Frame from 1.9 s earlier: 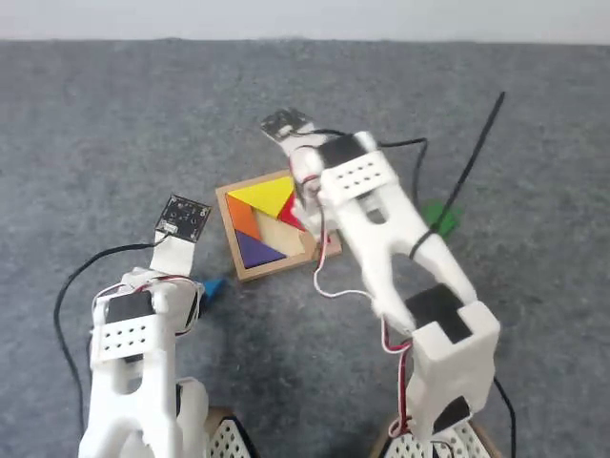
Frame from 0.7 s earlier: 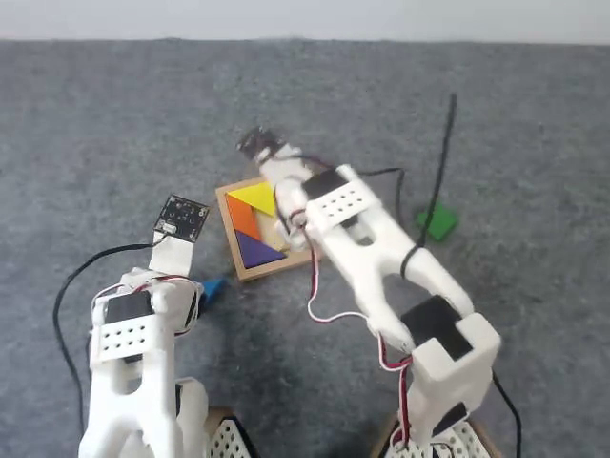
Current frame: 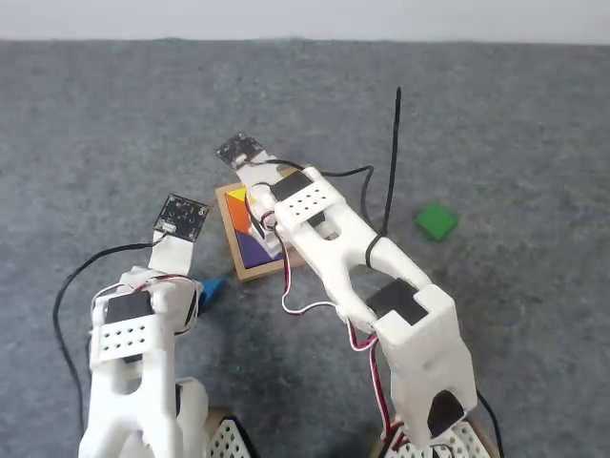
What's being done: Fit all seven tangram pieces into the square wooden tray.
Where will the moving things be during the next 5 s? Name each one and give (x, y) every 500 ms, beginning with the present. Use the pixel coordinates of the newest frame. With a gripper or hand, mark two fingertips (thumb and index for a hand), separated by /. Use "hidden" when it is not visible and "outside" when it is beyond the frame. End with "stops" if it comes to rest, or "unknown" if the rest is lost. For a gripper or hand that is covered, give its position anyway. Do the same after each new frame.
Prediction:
green square: (437, 221) (437, 221) hidden hidden hidden (446, 222) (380, 223) (306, 236) (286, 242) stops
right gripper: (277, 250)/(291, 239) (291, 237)/(304, 227) (344, 238)/(362, 225) (407, 243)/(430, 226) (430, 239)/(454, 216) (432, 232)/(454, 209) (369, 230)/(388, 208) (297, 244)/(314, 221) (278, 252)/(294, 228) (279, 251)/(293, 227) (282, 246)/(299, 219)

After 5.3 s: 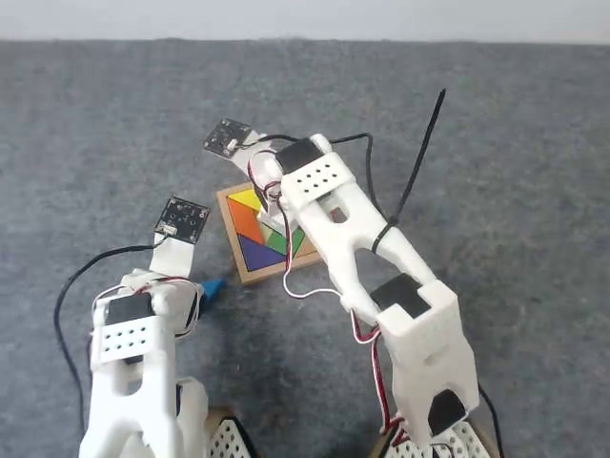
blue triangle: (206, 291) (206, 291) (206, 291) (206, 291) (206, 291) (206, 291) (206, 291) (198, 296) (191, 300) stops
left gripper: (188, 323)/(165, 319) (188, 323)/(165, 319) (199, 315)/(171, 307) (209, 308)/(177, 295) (219, 301)/(187, 286) (221, 302)/(190, 286) (217, 302)/(190, 286) (212, 298)/(190, 286) (210, 300)/(184, 288) (211, 311)/(174, 295) (208, 316)/(173, 300)
right gripper: (287, 235)/(306, 209) (408, 246)/(433, 226) (408, 263)/(433, 244) (409, 280)/(433, 261) stops

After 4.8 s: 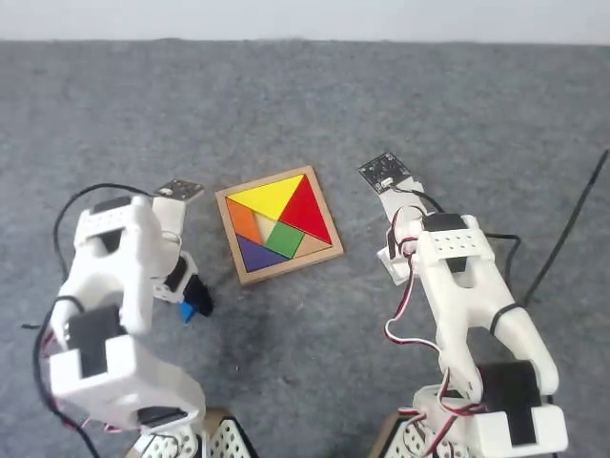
blue triangle: (190, 301) (190, 301) (190, 301) (190, 301) (190, 301) (190, 301) (189, 301) (189, 302) (189, 304) (192, 306) (195, 313)
left gripper: (208, 315)/(172, 300) (209, 318)/(175, 301) (211, 314)/(176, 298) (214, 308)/(178, 294) (217, 307)/(179, 294) (218, 305)/(177, 296) (216, 306)/(177, 296) (210, 308)/(177, 297) (207, 308)/(178, 297) (205, 308)/(181, 299) (207, 307)/(186, 301)

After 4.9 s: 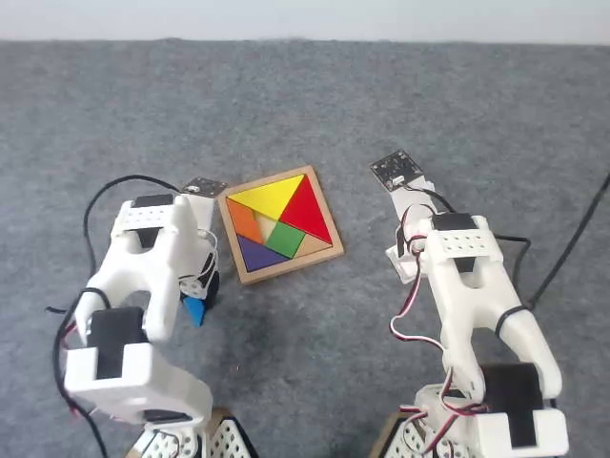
blue triangle: (194, 307) (196, 338) (198, 368) (199, 381) (199, 381) (199, 381) (199, 381) (199, 381) (199, 381) (199, 366) (198, 305)
left gripper: (208, 307)/(186, 302) (203, 307)/(184, 301) (199, 306)/(183, 301) (176, 288)/(160, 285) (132, 292)/(115, 291) (151, 356)/(135, 344) (151, 351)/(135, 344) (150, 347)/(133, 342) stops
right gripper: (416, 282)/(439, 263) (416, 282)/(439, 263) (416, 282)/(439, 263) (416, 282)/(439, 263) (412, 282)/(436, 263) (412, 282)/(436, 263) (395, 310)/(416, 292) (388, 322)/(408, 303) stops

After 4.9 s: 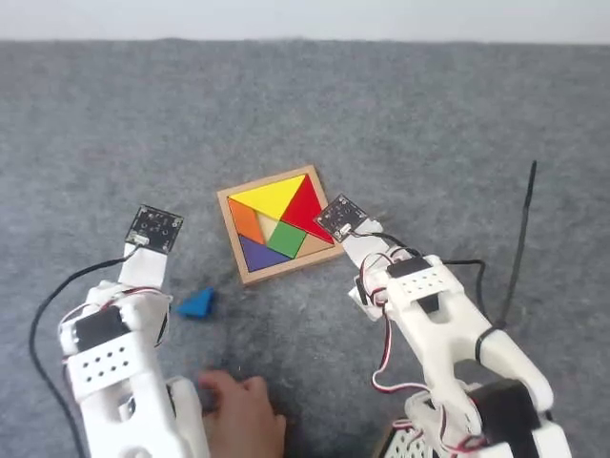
left gripper: (152, 348)/(132, 343) (163, 343)/(141, 334) (186, 330)/(155, 308) (203, 321)/(172, 301) (220, 317)/(186, 301) (220, 319)/(190, 302) (216, 317)/(190, 302) (215, 316)/(190, 302) (215, 317)/(191, 304) (214, 318)/(193, 306) (237, 284)/(217, 275)
human hand: (205, 419)/(202, 380) (227, 456)/(236, 433) outside outside outside outside outside outside outside outside outside

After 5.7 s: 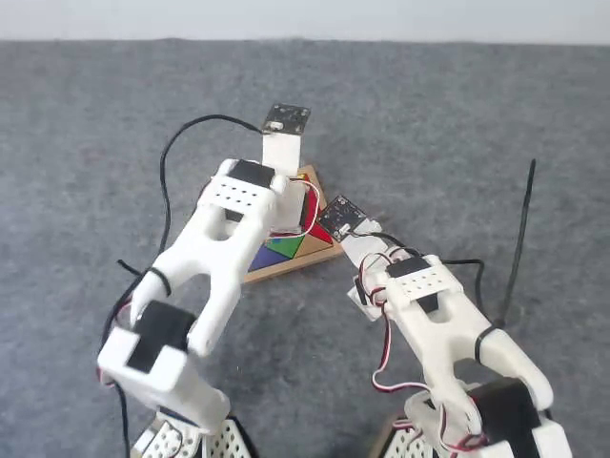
left gripper: (278, 225)/(257, 220) (285, 220)/(263, 220) (287, 219)/(265, 220) (280, 217)/(258, 217) (273, 212)/(251, 211) (287, 216)/(265, 215) (280, 216)/(261, 215) (273, 251)/(256, 247) (275, 232)/(259, 229) (256, 238)/(239, 235) (210, 268)/(191, 265)

